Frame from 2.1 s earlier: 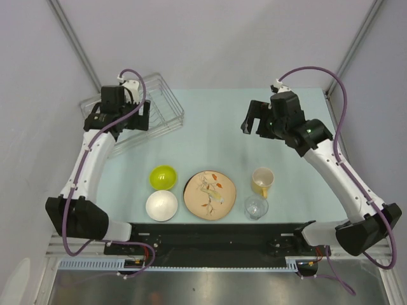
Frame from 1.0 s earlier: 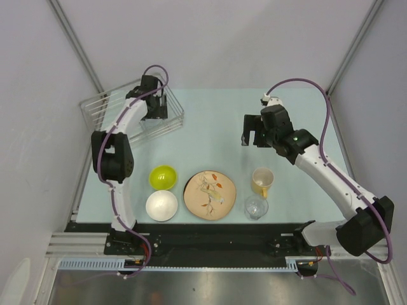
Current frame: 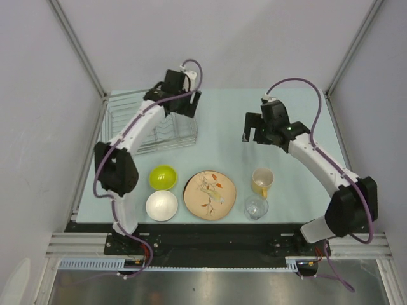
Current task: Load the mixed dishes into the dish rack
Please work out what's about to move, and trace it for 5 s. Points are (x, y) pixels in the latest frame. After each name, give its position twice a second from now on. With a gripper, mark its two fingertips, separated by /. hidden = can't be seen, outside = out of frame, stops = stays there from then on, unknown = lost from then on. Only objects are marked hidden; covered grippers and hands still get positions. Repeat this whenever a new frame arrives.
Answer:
wire dish rack: (151, 121) (152, 120) (156, 121) (166, 125) (175, 128) (180, 129) (184, 129) (185, 129) (187, 129) (189, 129) (192, 128)
robot's left gripper: (176, 106)/(192, 112) (123, 117)/(142, 118) (113, 133)/(131, 131) (112, 143)/(130, 142) (115, 146)/(132, 146) (126, 133)/(142, 133) (136, 120)/(151, 122) (127, 115)/(144, 117) (129, 142)/(145, 144) (129, 142)/(144, 143) (133, 135)/(147, 136)
robot's right gripper: (244, 137)/(265, 139) (200, 122)/(220, 121) (192, 130)/(210, 128) (201, 134)/(219, 132) (225, 138)/(243, 138) (231, 140)/(250, 140) (234, 144)/(253, 144) (224, 111)/(241, 111) (231, 118)/(244, 118) (235, 121)/(236, 121) (240, 125)/(240, 125)

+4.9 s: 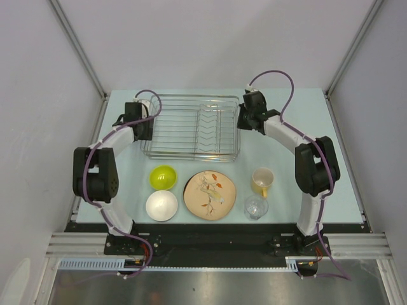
lime green bowl: (163, 177) (163, 177) (163, 177) (163, 177) (163, 177) (163, 177) (164, 176) (166, 169) (185, 148) (215, 121) (227, 111)
robot's left gripper: (133, 134)/(147, 136) (126, 136)/(146, 138) (119, 133)/(140, 137) (146, 152)/(161, 163) (167, 169)/(179, 181) (170, 178)/(181, 188) (172, 183)/(177, 187) (175, 180)/(176, 181) (188, 160)/(189, 161) (227, 110)/(227, 111) (238, 110)/(238, 110)
robot's right gripper: (240, 125)/(240, 125) (239, 131)/(249, 132) (244, 124)/(253, 125) (245, 124)/(254, 125) (249, 123)/(259, 124) (251, 122)/(261, 124) (254, 122)/(263, 124) (256, 124)/(265, 125) (257, 123)/(266, 124) (261, 124)/(269, 126) (259, 130)/(266, 131)

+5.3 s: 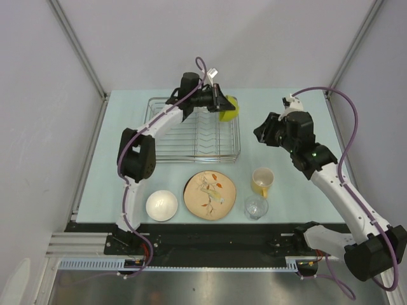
lime green bowl: (228, 109) (230, 112) (226, 118) stops
robot's left gripper: (234, 108)/(234, 108) (233, 110)/(234, 110) (230, 112)/(231, 111) (226, 115)/(233, 110) (218, 106)/(227, 107) (173, 148)/(182, 165) (168, 188)/(173, 206) (166, 200)/(169, 216) (173, 205)/(173, 221) (174, 204)/(176, 217) (174, 207)/(176, 215)
robot's right gripper: (255, 131)/(262, 132) (252, 131)/(259, 132) (252, 133)/(259, 134) (253, 133)/(260, 134) (253, 133)/(260, 134) (258, 134)/(266, 136) (262, 135)/(270, 136) (260, 135)/(268, 137) (261, 135)/(268, 136) (264, 134)/(271, 135) (264, 133)/(272, 135)

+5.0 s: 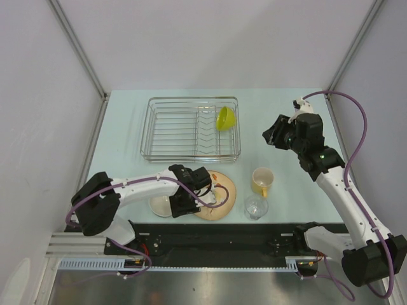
white bowl: (164, 202) (170, 190) (174, 160) (221, 119) (234, 129) (229, 135) (228, 139) stops
robot's left gripper: (174, 206)/(176, 216) (172, 206)/(172, 206) (182, 169)/(182, 169) (231, 124)/(231, 124) (241, 118)/(241, 118) (232, 132)/(232, 132) (231, 133)/(233, 130) (227, 133)/(234, 126) (185, 107)/(193, 106) (147, 116)/(160, 116) (141, 129)/(155, 130)
robot's right gripper: (264, 133)/(272, 135) (264, 134)/(272, 135) (264, 134)/(272, 135) (260, 136)/(267, 137) (263, 136)/(271, 137) (263, 136)/(271, 137) (262, 136)/(270, 137) (262, 136)/(270, 137) (251, 134)/(258, 136) (242, 129)/(249, 130) (237, 128)/(244, 129)

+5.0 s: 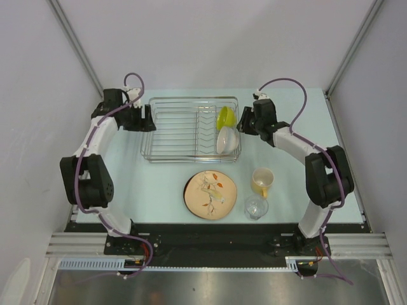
wire dish rack: (191, 130) (193, 130) (201, 130) (208, 130) (212, 131) stops
lime green bowl: (226, 119) (227, 119) (235, 119) (241, 120) (245, 120) stops
white bowl: (227, 140) (228, 140) (237, 141) (243, 141) (247, 142) hidden (247, 142) stops
robot's left gripper: (141, 128)/(155, 129) (140, 134)/(154, 135) (161, 139)/(174, 143) (165, 140)/(177, 144) (153, 119)/(168, 126) (168, 165)/(177, 179) (180, 170)/(187, 185) (181, 174)/(188, 187) (179, 174)/(185, 188) (178, 180)/(185, 193) (181, 182)/(189, 195)
robot's right gripper: (238, 127)/(244, 128) (239, 131)/(244, 132) (254, 131)/(259, 132) (260, 133)/(266, 135) (263, 121)/(271, 123) (220, 162)/(230, 160) (223, 179)/(234, 176) (226, 184)/(236, 180) (226, 189)/(236, 186) (227, 192)/(237, 188) (225, 196)/(235, 192)

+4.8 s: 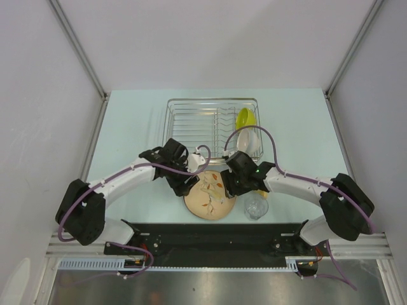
beige bird-pattern plate: (210, 195) (206, 195) (203, 195) (202, 195) (202, 195) (201, 195) (201, 195) (200, 195) (197, 195) (194, 195) (192, 195)
robot's left gripper: (181, 181)/(188, 194) (181, 182)/(188, 195) (178, 183)/(185, 195) (174, 182)/(183, 191) (176, 186)/(184, 192) (172, 185)/(183, 191) (175, 181)/(187, 183) (176, 189)/(188, 189) (179, 192)/(187, 191) (179, 193)/(183, 193) (178, 190)/(184, 190)
robot's right gripper: (226, 195)/(236, 191) (223, 196)/(231, 194) (218, 197)/(227, 196) (218, 197)/(226, 195) (218, 198)/(227, 196) (218, 198)/(227, 196) (218, 198)/(226, 196) (218, 199)/(227, 196) (213, 199)/(222, 196) (211, 196)/(220, 192) (208, 196)/(217, 193)

